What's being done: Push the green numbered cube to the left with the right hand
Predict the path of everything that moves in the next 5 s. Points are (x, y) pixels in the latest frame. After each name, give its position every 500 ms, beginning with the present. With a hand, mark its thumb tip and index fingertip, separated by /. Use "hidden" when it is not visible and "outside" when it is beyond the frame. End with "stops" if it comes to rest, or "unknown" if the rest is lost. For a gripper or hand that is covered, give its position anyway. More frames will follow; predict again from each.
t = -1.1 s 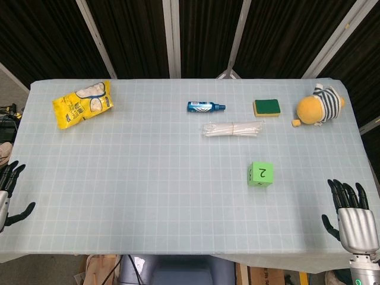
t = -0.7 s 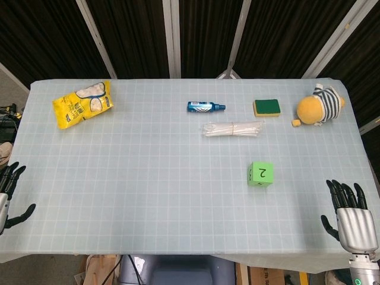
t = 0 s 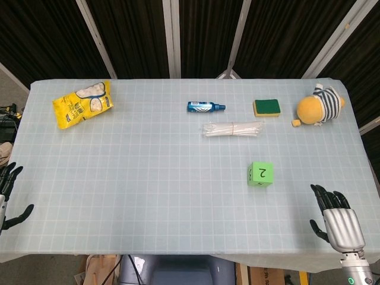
green numbered cube: (261, 174) (261, 174) (261, 174) (261, 174) (261, 174) (261, 174) (261, 174) (260, 176) (257, 182) (254, 187) (251, 192)
right robot hand: (311, 220)/(311, 185) (300, 212)/(296, 177) (287, 197)/(282, 163) (279, 185)/(273, 153) (276, 181)/(270, 152) (276, 182)/(270, 157) (277, 186)/(272, 161) (278, 190)/(272, 166) (278, 201)/(270, 176) (277, 211)/(268, 185) (275, 221)/(265, 195)

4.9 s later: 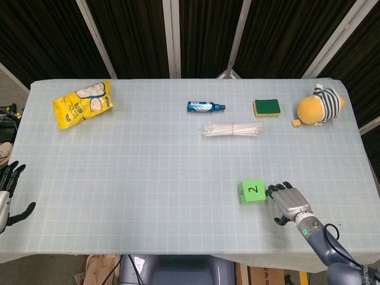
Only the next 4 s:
green numbered cube: (252, 191) (247, 197) (237, 197) (232, 192) (229, 194) (226, 192) (229, 195) stops
right robot hand: (275, 219)/(266, 193) (269, 231)/(256, 207) (256, 237)/(242, 214) (246, 233)/(234, 210) (237, 237)/(224, 215) (233, 235)/(220, 211) (264, 230)/(252, 205) (294, 205)/(288, 176) (319, 213)/(320, 181)

